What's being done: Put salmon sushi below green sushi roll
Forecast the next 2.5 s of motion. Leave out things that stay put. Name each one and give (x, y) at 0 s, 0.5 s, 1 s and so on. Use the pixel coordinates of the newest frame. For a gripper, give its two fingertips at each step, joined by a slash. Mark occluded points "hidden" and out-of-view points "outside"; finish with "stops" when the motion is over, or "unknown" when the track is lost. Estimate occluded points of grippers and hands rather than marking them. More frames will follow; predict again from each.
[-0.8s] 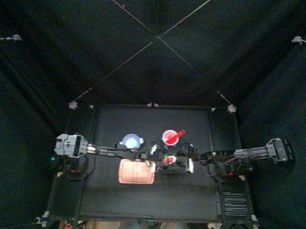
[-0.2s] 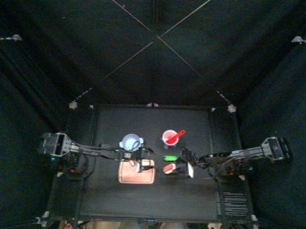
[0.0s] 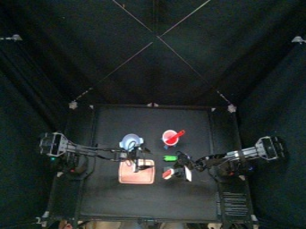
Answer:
salmon sushi: (168, 174) (165, 182) (164, 182) (167, 183) (169, 183) (170, 183)
right gripper: (170, 177)/(168, 171) (167, 184)/(164, 179) (167, 184)/(164, 179) (168, 184)/(166, 178) (168, 184)/(168, 178) (169, 184)/(169, 177)

